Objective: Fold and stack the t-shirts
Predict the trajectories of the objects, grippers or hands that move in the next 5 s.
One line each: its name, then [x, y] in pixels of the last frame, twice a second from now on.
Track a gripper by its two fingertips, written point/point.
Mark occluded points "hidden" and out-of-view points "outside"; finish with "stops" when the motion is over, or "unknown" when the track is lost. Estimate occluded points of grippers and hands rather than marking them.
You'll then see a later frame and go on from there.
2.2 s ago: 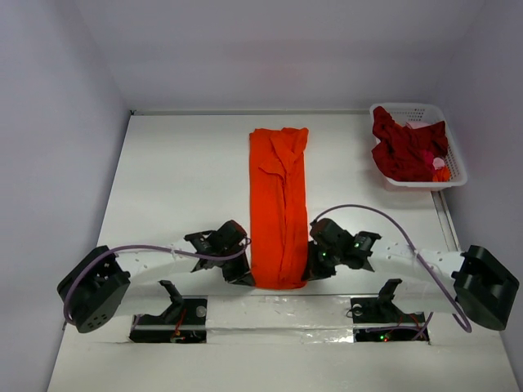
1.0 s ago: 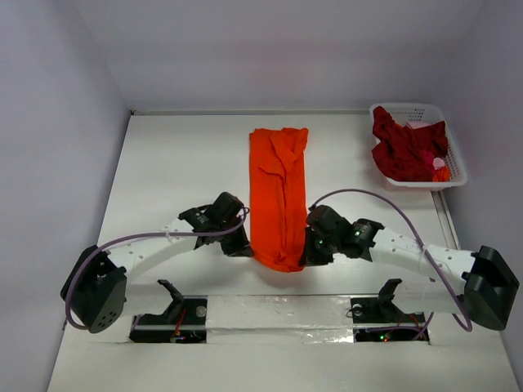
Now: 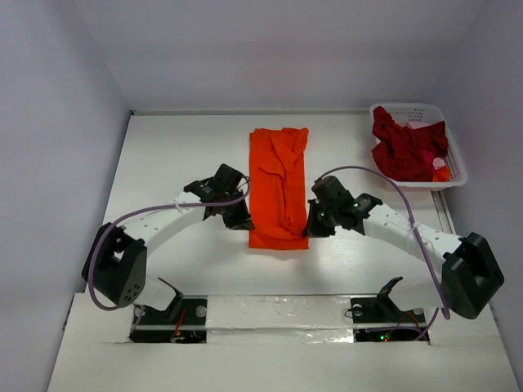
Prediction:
robot's left gripper: [252, 228]/[253, 228] [251, 222]/[252, 221] [253, 208]/[255, 208] [254, 202]/[255, 202] [253, 198]/[254, 198] [255, 196]/[256, 196] [255, 191]/[256, 191] [255, 189]/[257, 189] [255, 189]/[256, 189] [252, 189]/[255, 188] [245, 184]/[251, 182]
robot's right gripper: [303, 235]/[303, 235] [303, 228]/[303, 228] [302, 218]/[302, 218] [302, 209]/[302, 209] [302, 205]/[302, 205] [300, 202]/[300, 202] [301, 199]/[301, 199] [299, 193]/[299, 193] [298, 191]/[298, 191] [291, 186]/[305, 189] [294, 183]/[306, 185]

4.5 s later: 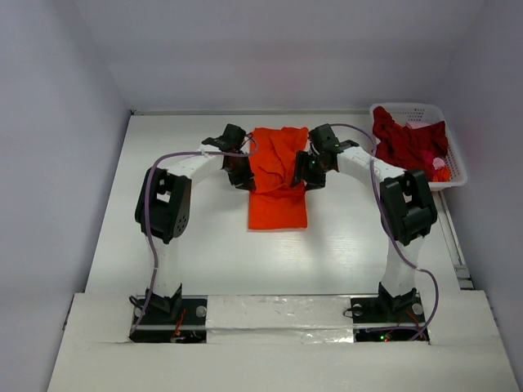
robot's left gripper: [252, 189]/[255, 188] [245, 184]/[250, 182] [247, 167]/[248, 167] [260, 191]/[261, 191] [263, 201]/[264, 201] [264, 188]/[266, 187] [256, 177]/[257, 177] [229, 128]/[232, 126] [235, 134]/[242, 127] [239, 136]/[245, 130] [245, 137]/[250, 131]
robot's right gripper: [291, 186]/[305, 189] [294, 183]/[306, 185] [301, 164]/[301, 164] [295, 182]/[295, 182] [288, 197]/[288, 197] [281, 188]/[281, 188] [292, 170]/[292, 170] [301, 133]/[318, 138] [307, 119]/[323, 132] [295, 125]/[310, 137] [296, 124]/[310, 137]

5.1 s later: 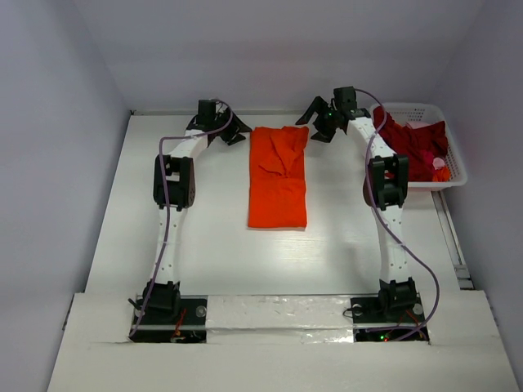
robot's left gripper: [245, 137]/[250, 131] [247, 137]/[252, 130] [249, 137]/[254, 130] [250, 137]/[255, 130] [250, 137]/[255, 130] [250, 137]/[255, 130] [250, 137]/[255, 130] [251, 137]/[255, 132] [253, 136]/[254, 135] [253, 139]/[254, 138] [252, 142]/[253, 141]
robot's right gripper: [296, 124]/[310, 137] [296, 125]/[310, 139] [297, 124]/[310, 138] [300, 125]/[310, 136] [301, 127]/[309, 137] [301, 129]/[307, 136] [303, 132]/[304, 133] [303, 132]/[303, 132] [303, 133]/[303, 133] [303, 137]/[303, 137] [302, 144]/[302, 144]

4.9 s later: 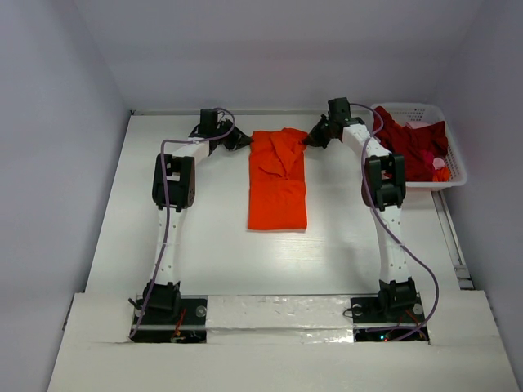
orange t-shirt: [277, 180] [277, 185] [277, 200] [278, 216] [277, 226] [275, 221] stops
robot's left gripper: [252, 142]/[253, 141] [252, 147]/[253, 146] [250, 163]/[250, 162] [248, 177]/[249, 176] [243, 188]/[244, 187] [244, 170]/[245, 169] [236, 171]/[247, 163] [232, 166]/[242, 158] [235, 158]/[245, 150] [237, 165]/[247, 158] [237, 165]/[246, 158]
robot's right gripper: [302, 143]/[302, 143] [301, 148]/[301, 148] [297, 157]/[297, 157] [299, 174]/[299, 174] [298, 184]/[298, 184] [290, 176]/[290, 176] [280, 168]/[298, 180] [284, 135]/[304, 147] [301, 151]/[323, 161] [295, 155]/[315, 167] [289, 159]/[307, 171]

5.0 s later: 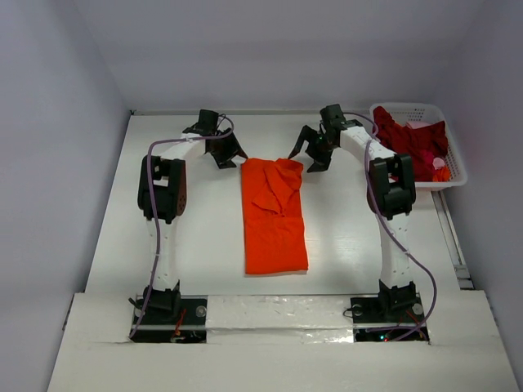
robot's left gripper: [237, 165]/[246, 158] [237, 165]/[246, 158] [236, 166]/[246, 159] [237, 167]/[247, 160] [242, 167]/[250, 160] [248, 168]/[249, 168] [246, 170]/[247, 169] [246, 163]/[247, 162] [241, 170]/[242, 169] [245, 181]/[246, 180] [244, 187]/[245, 186]
robot's right gripper: [289, 159]/[307, 171] [285, 161]/[301, 172] [290, 164]/[298, 170] [294, 167]/[294, 167] [294, 167]/[294, 167] [294, 167]/[294, 167] [294, 166]/[294, 166] [292, 155]/[292, 155] [283, 182]/[283, 182] [289, 186]/[289, 186] [294, 190]/[294, 190]

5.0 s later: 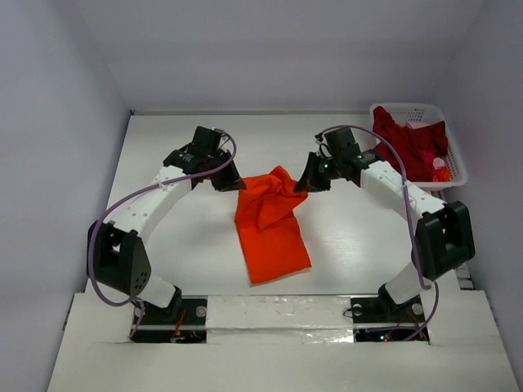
orange t-shirt: [271, 227] [270, 230] [272, 237] [273, 242] [274, 246] [275, 249] [276, 253] stops
robot's left gripper: [244, 187]/[245, 186] [246, 192]/[247, 192] [240, 210]/[241, 209] [240, 222]/[241, 221] [239, 238]/[241, 237] [241, 252]/[243, 251] [247, 263]/[248, 262] [250, 274]/[252, 274] [255, 277]/[257, 277] [249, 281]/[266, 280] [255, 263]/[264, 262]
robot's right gripper: [294, 190]/[294, 190] [291, 202]/[291, 202] [298, 215]/[298, 215] [297, 226]/[297, 226] [302, 242]/[302, 242] [304, 246]/[304, 246] [304, 249]/[304, 249] [308, 251]/[308, 251] [311, 251]/[311, 251] [308, 255]/[316, 256] [314, 249]/[317, 249]

